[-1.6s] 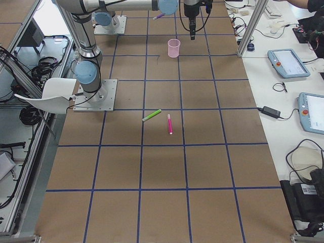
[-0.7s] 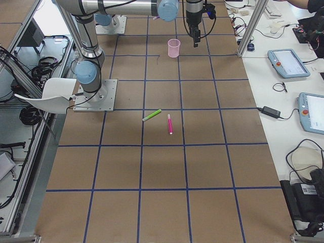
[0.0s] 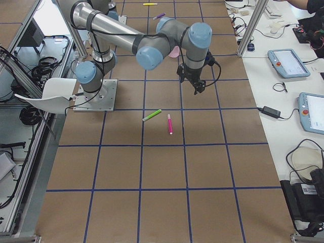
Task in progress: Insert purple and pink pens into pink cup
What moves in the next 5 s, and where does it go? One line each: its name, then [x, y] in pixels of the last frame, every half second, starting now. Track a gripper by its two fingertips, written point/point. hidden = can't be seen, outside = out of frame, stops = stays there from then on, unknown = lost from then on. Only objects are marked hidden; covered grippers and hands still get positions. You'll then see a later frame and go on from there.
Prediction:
pink pen: [170, 124] hidden hidden hidden hidden hidden hidden hidden [190, 74] [187, 61] [184, 46]
robot's left gripper: outside [167, 3]/[172, 7] [166, 7]/[172, 11] [164, 9]/[170, 13] [163, 13]/[168, 16] [162, 13]/[166, 16] [163, 15]/[165, 16] [164, 15]/[165, 16] [166, 11]/[167, 12] [170, 5]/[172, 6] [172, 4]/[173, 5]
robot's right gripper: [183, 82]/[195, 93] [175, 118]/[190, 125] [173, 123]/[187, 125] [169, 123]/[182, 124] [166, 128]/[178, 128] [167, 129]/[175, 129] [169, 129]/[173, 129] [174, 122]/[177, 122] [188, 86]/[191, 87] [191, 51]/[191, 51] [187, 42]/[187, 42]

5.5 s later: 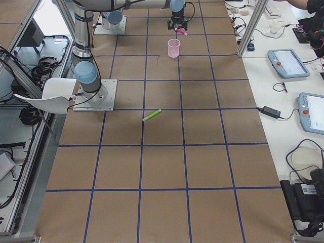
pink pen: [181, 32] [178, 37] [175, 42] [173, 45] [173, 46] stops
purple pen: hidden hidden hidden hidden hidden hidden hidden hidden [180, 31] [177, 35] [175, 40]
robot's left gripper: [172, 4]/[173, 5] [172, 4]/[173, 5] [172, 3]/[173, 4] [173, 1]/[174, 2] outside outside/[190, 1] [189, 10]/[190, 11] [186, 19]/[188, 19] [184, 22]/[185, 23] [180, 28]/[182, 28] [179, 30]/[180, 30]
robot's right gripper: [177, 34]/[177, 34] [170, 37]/[170, 37] [171, 41]/[171, 41] [171, 41]/[177, 41] [182, 35]/[196, 35] [189, 34]/[203, 39] [186, 29]/[196, 38] [185, 29]/[193, 38] stops

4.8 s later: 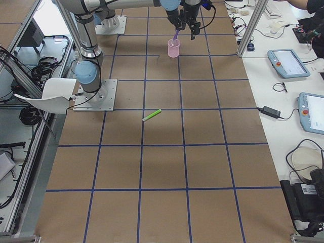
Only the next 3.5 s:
purple pen: [175, 37] [175, 43] [175, 46] stops
robot's left gripper: [179, 29]/[181, 30] [178, 30]/[180, 31] [177, 29]/[182, 31] [178, 14]/[186, 18] outside outside stops

